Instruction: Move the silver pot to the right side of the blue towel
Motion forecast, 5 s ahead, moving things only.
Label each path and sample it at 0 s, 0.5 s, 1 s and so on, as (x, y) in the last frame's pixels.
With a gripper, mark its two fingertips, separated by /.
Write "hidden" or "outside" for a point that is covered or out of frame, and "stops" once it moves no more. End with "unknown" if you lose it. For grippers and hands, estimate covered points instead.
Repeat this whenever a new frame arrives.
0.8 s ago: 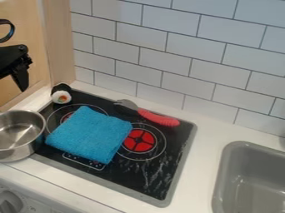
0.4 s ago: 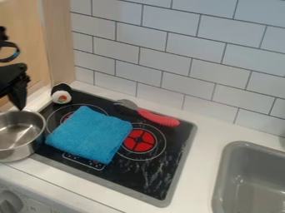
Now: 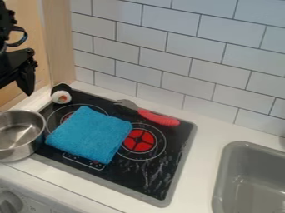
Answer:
silver pot: (13, 135) (13, 135) (13, 135) (13, 135) (13, 134) (12, 132) (11, 131) (22, 128) (78, 121) (134, 114) (160, 132)
blue towel: (90, 134) (90, 134) (90, 134) (90, 134) (90, 134) (92, 134) (94, 133) stops
black robot gripper: (0, 113)/(29, 96) (9, 113)/(40, 95) (16, 121)/(46, 103) (25, 130)/(53, 112) (31, 134)/(55, 118) (33, 129)/(50, 118) (35, 124)/(45, 118) (48, 120)/(53, 118) (104, 119)/(109, 117) (160, 119)/(165, 117) (185, 140)/(189, 138)

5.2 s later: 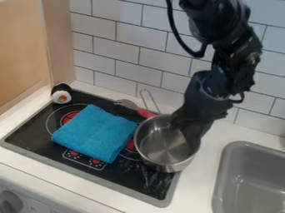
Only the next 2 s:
silver pot: (167, 141) (165, 148) stops
black robot gripper: (191, 150)/(195, 148) (188, 158)/(193, 156) (173, 156)/(199, 149) (173, 137)/(204, 128) (173, 125)/(207, 115)

